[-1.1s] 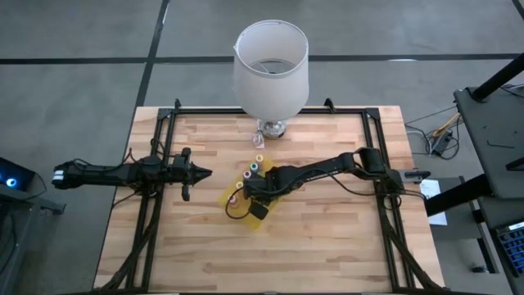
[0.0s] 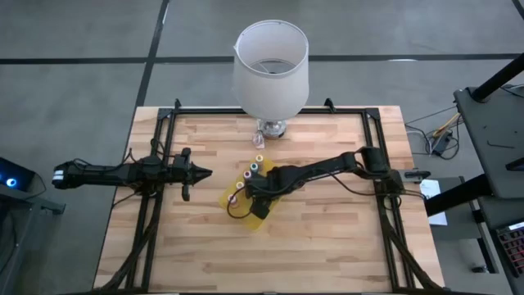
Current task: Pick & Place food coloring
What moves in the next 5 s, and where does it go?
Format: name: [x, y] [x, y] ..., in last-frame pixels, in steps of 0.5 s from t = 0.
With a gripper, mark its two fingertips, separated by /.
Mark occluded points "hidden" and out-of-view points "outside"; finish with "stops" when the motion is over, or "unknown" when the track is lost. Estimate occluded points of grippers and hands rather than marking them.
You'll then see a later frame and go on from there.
robot's right gripper: [261, 198]/[264, 193] [259, 192]/[262, 186] [270, 184]/[271, 181] [281, 180]/[281, 180] [300, 174]/[300, 174] [313, 176]/[313, 176] [314, 175]/[314, 175] [319, 173]/[319, 173] [321, 173]/[321, 173] [324, 173]/[324, 173] [327, 172]/[327, 172]

